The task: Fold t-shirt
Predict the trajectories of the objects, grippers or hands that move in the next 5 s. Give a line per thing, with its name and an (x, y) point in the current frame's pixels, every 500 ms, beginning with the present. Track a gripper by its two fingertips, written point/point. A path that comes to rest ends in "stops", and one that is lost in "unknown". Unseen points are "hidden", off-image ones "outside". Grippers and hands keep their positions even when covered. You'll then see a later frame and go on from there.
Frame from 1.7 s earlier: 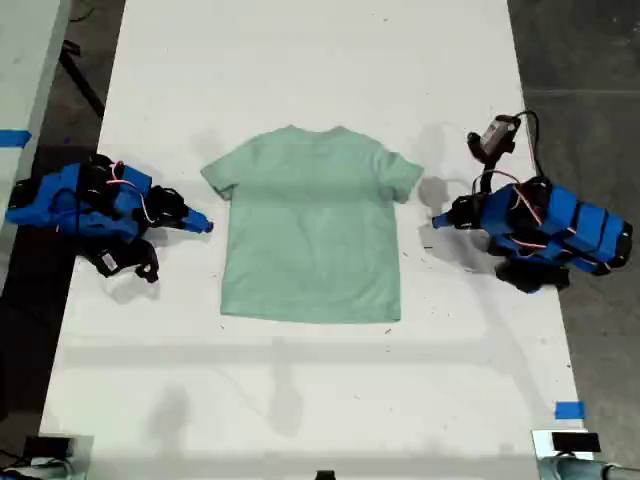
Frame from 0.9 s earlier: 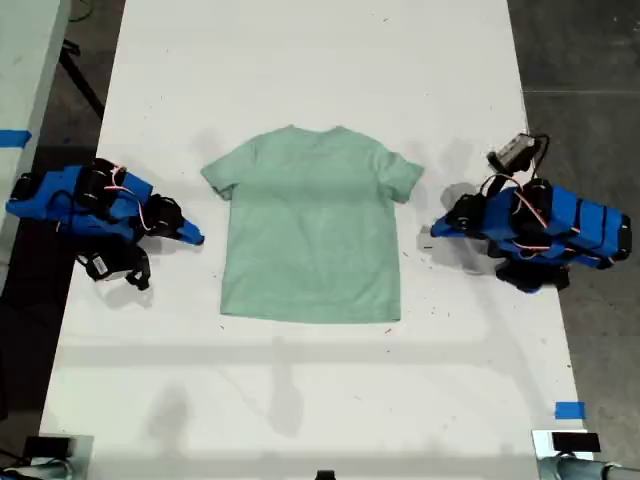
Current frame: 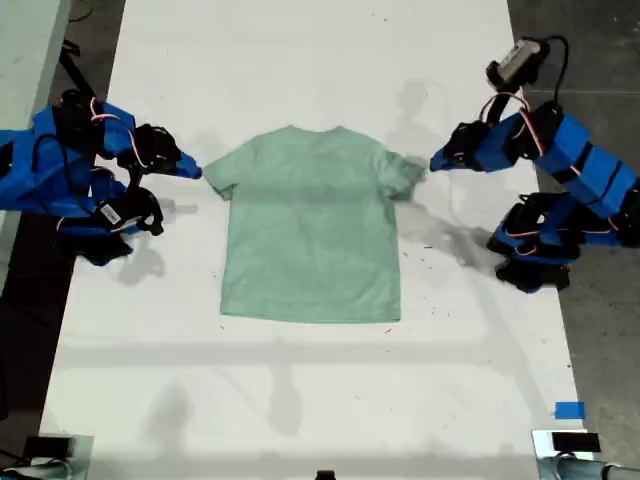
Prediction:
mint green t-shirt: (311, 224) (311, 224) (311, 224) (314, 223) (319, 222) (324, 221) (324, 221) (321, 222) stops
robot's left gripper: (196, 176)/(196, 176) (199, 156)/(199, 156) (199, 156)/(201, 156) (200, 156)/(202, 156) (200, 156)/(201, 156) (199, 155)/(201, 155) (198, 157)/(201, 157) (197, 159)/(200, 159) (195, 162)/(197, 162) (195, 164)/(206, 163) (198, 153)/(214, 151)
robot's right gripper: (435, 166)/(435, 165) (440, 134)/(429, 132) (447, 128)/(425, 128) (435, 152)/(414, 153) (430, 168)/(414, 170) (433, 163)/(432, 164) (408, 139)/(407, 139) (343, 163)/(342, 163) (322, 177)/(320, 177) (337, 161)/(322, 161) (388, 176)/(381, 177)

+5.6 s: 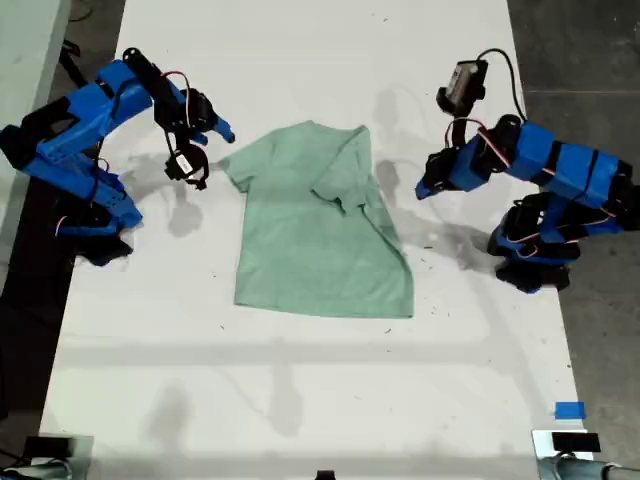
mint green t-shirt: (317, 224) (317, 224) (308, 217) (291, 207) (283, 203) (286, 206) stops
robot's left gripper: (208, 142)/(227, 141) (221, 165)/(240, 166) (218, 165)/(219, 165) (202, 125)/(203, 125) (264, 136)/(265, 136) (293, 152)/(294, 152) (292, 142)/(312, 145) (249, 182)/(267, 189) (236, 210)/(253, 216) stops
robot's right gripper: (423, 193)/(421, 193) (423, 192)/(422, 192) (425, 196)/(423, 196) (428, 198)/(427, 198) (429, 204)/(428, 204) (434, 210)/(433, 210) (431, 214)/(428, 214) (401, 228)/(386, 233) (375, 239)/(359, 246) (371, 238)/(356, 244) (375, 238)/(370, 241)

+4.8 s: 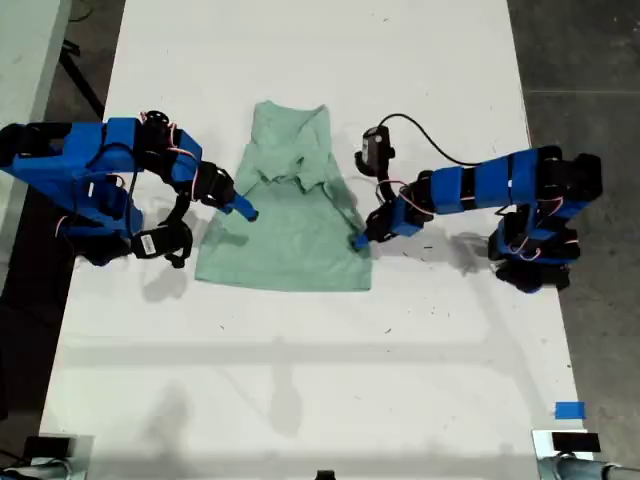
mint green t-shirt: (286, 206) (296, 207) stops
robot's left gripper: (233, 211)/(250, 218) (233, 210)/(249, 216) (234, 210)/(250, 216) (231, 210)/(246, 216) (227, 214)/(243, 219) (222, 233)/(238, 238) (230, 240)/(246, 246) (232, 240)/(234, 240) (229, 224)/(229, 224) (225, 215)/(238, 217) (234, 225)/(252, 229)
robot's right gripper: (375, 237)/(361, 243) (378, 237)/(377, 238) (368, 229)/(367, 230) (339, 250)/(338, 250) (350, 230)/(333, 235) (402, 207)/(388, 209) (416, 209)/(405, 210) (419, 209)/(411, 210) stops

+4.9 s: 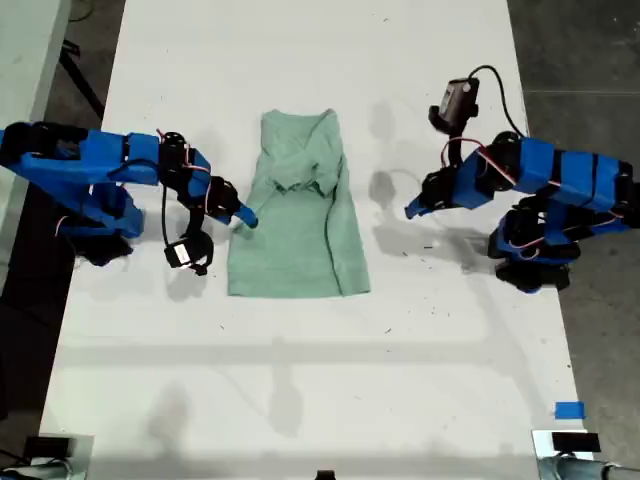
mint green t-shirt: (299, 210) (297, 210) (272, 215) (283, 214) (289, 214) (291, 213) (292, 212) (292, 212) (292, 212) (291, 212) (286, 244)
robot's left gripper: (232, 222)/(250, 225) (229, 234)/(244, 237) (216, 224)/(217, 224) (251, 229)/(251, 229) (277, 238)/(290, 241) (233, 234)/(253, 241) (218, 280)/(236, 289) (226, 287)/(244, 297) (238, 284)/(256, 292) (246, 281)/(249, 282) (239, 308)/(241, 309)
robot's right gripper: (419, 211)/(412, 211) (419, 214)/(413, 214) (421, 214)/(415, 214) (422, 215)/(417, 215) (420, 216)/(415, 217) (413, 230)/(405, 231) (368, 265)/(356, 270) (343, 277)/(324, 285) (344, 281)/(325, 290) (341, 287)/(331, 291) (337, 308)/(336, 309)

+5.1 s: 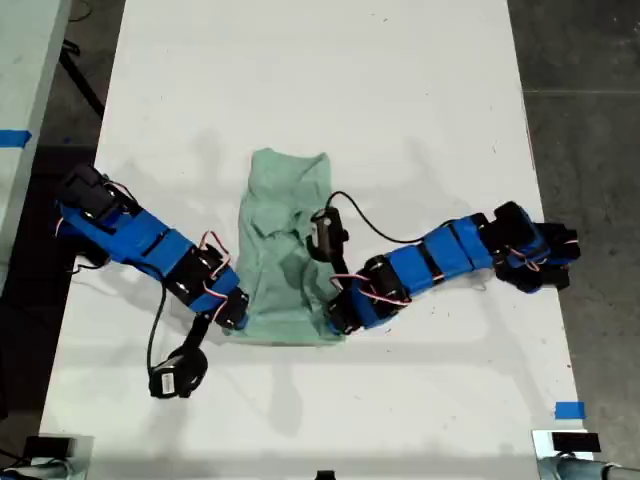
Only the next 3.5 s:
mint green t-shirt: (285, 250) (280, 243) (287, 217) (291, 203) stops
robot's left gripper: (236, 322)/(238, 323) (235, 305)/(237, 306) (260, 211)/(262, 212) (263, 186)/(264, 186) (216, 110)/(235, 105) (197, 152)/(207, 148) (205, 222)/(210, 220) (200, 238)/(205, 237)
robot's right gripper: (339, 324)/(337, 325) (325, 300)/(323, 300) (323, 226)/(321, 227) (326, 195)/(325, 195) (375, 133)/(346, 130) (437, 171)/(423, 166) (436, 234)/(436, 234) (435, 228)/(434, 228)

